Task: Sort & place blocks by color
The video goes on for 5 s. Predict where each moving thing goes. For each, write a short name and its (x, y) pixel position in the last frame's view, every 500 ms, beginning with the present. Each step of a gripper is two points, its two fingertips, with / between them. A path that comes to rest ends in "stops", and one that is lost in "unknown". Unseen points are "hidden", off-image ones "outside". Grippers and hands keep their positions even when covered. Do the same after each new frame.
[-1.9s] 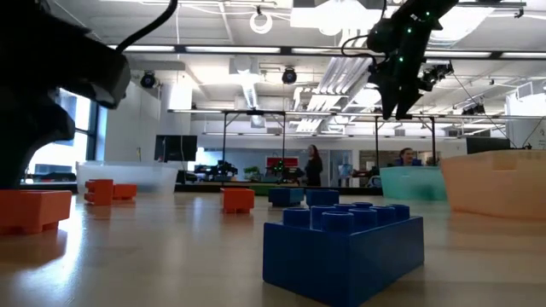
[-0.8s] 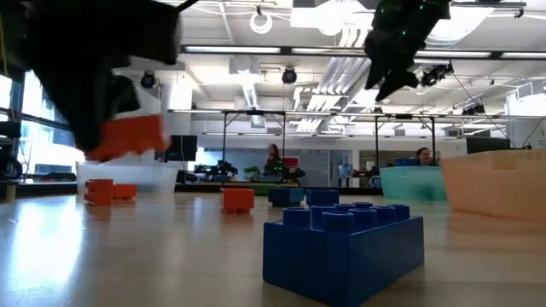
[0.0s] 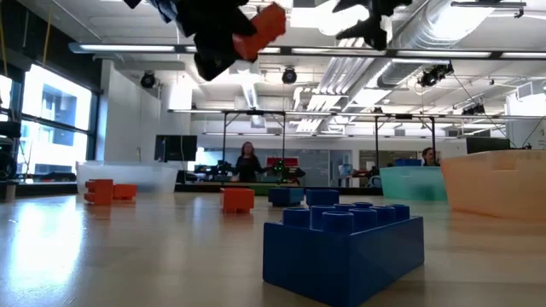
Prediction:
orange toy brick: (259, 32) (268, 3) hidden hidden hidden hidden (299, 25) (342, 53) (422, 76) (498, 107) (527, 138)
robot's left gripper: (257, 53)/(255, 38) (278, 8)/outside outside outside outside outside (283, 8)/outside (275, 39)/(274, 12) (273, 50)/(276, 27) stops
robot's right gripper: (332, 14)/(336, 37) outside outside outside outside outside outside/(273, 4) (321, 61)/(327, 69) (411, 87)/(414, 91) (503, 132)/(502, 131) (541, 161)/(542, 161)

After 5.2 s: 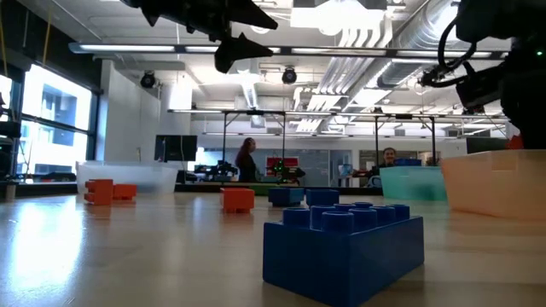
robot's left gripper: (272, 53)/(277, 29) (248, 85)/(257, 61) (193, 110)/(200, 90) (193, 110)/(212, 88) (185, 100)/(208, 73) (188, 64)/(204, 30) (190, 56)/(200, 39) (171, 71)/(180, 61) (174, 81)/(188, 74) (174, 87)/(190, 80) (174, 87)/(190, 80)
robot's right gripper: (536, 172)/(539, 173) (544, 196)/outside outside (520, 178)/(528, 184) (432, 96)/(439, 104) (411, 63)/(422, 77) (370, 16)/(381, 40) outside outside (307, 2)/(309, 18) (301, 78)/(289, 82)

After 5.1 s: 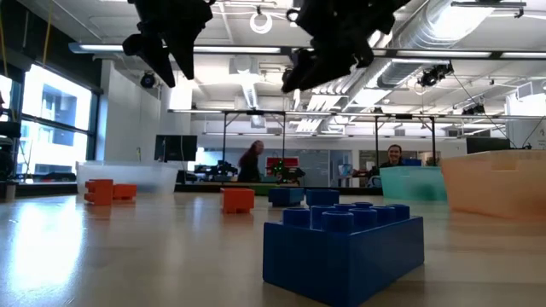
blue toy brick: (286, 196) (286, 196) (286, 196) (286, 196) (285, 197) (282, 172) (281, 96) hidden hidden hidden hidden
robot's left gripper: (174, 87)/(190, 80) (174, 87)/(190, 80) (174, 87)/(191, 80) (175, 86)/(192, 80) (176, 86)/(193, 80) (179, 86)/(194, 80) (205, 72)/(217, 65) (230, 9)/outside outside outside outside
robot's right gripper: (298, 91)/(284, 93) (299, 158)/(274, 149) (297, 180)/(271, 170) (302, 204)/(277, 194) (302, 204)/(289, 199) (299, 178)/(291, 176) (290, 103)/(288, 104) (284, 24)/(285, 29) outside outside outside

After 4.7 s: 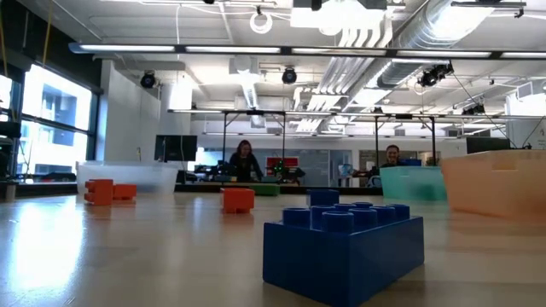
blue toy brick: hidden hidden hidden hidden hidden (246, 23) (194, 77) (165, 106) (155, 138) (147, 164) (143, 182)
robot's left gripper: outside outside outside outside outside (252, 16)/(253, 10) (203, 75)/(205, 73) (172, 109)/(177, 107) (159, 143)/(165, 143) (150, 163)/(157, 164) (145, 165)/(158, 167)
robot's right gripper: outside outside outside outside outside outside/(276, 3) outside/(278, 9) (278, 14)/(288, 29) (291, 42)/(301, 54) (294, 46)/(303, 58) (285, 67)/(294, 78)

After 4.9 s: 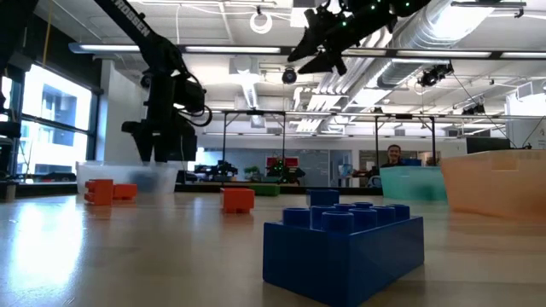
green toy brick: (264, 189) (264, 189) (264, 189) (264, 189) (264, 189) (264, 189) (264, 189) (267, 176) (290, 163) (328, 147) (380, 137)
robot's left gripper: (146, 165)/(157, 167) (139, 157)/(151, 158) (151, 121)/(163, 118) (159, 102)/(172, 97) (163, 101)/(175, 95) stops
robot's right gripper: (288, 61)/(297, 72) (272, 80)/(282, 90) (264, 84)/(274, 94) (258, 125)/(267, 130) (261, 166)/(268, 168) (264, 188)/(271, 187) (263, 189)/(267, 189) (269, 172)/(273, 173) (282, 144)/(286, 144) (333, 146)/(337, 144) (383, 132)/(390, 130)

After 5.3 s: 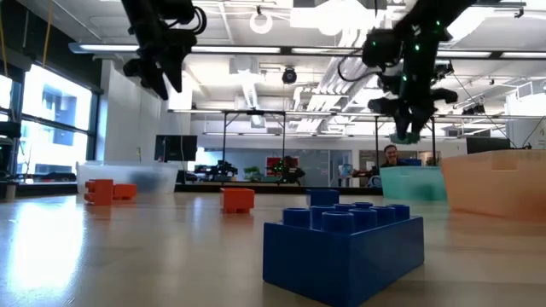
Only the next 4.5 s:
green toy brick: (405, 138) (418, 158) (424, 177) (425, 190) stops
robot's left gripper: (167, 99)/(179, 93) (168, 98)/(183, 91) (168, 98)/(183, 91) (170, 97)/(185, 88) (152, 97)/(171, 90) (150, 93)/(173, 88) (132, 87)/(162, 84) (94, 114)/(130, 113) (79, 151)/(118, 153) (81, 179)/(120, 181)
robot's right gripper: (402, 139)/(410, 138) (415, 163)/(422, 162) (418, 171)/(427, 171) (405, 165)/(423, 165) (375, 129)/(390, 130) (367, 115)/(380, 115) (357, 110)/(367, 111) (352, 108)/(362, 109) stops

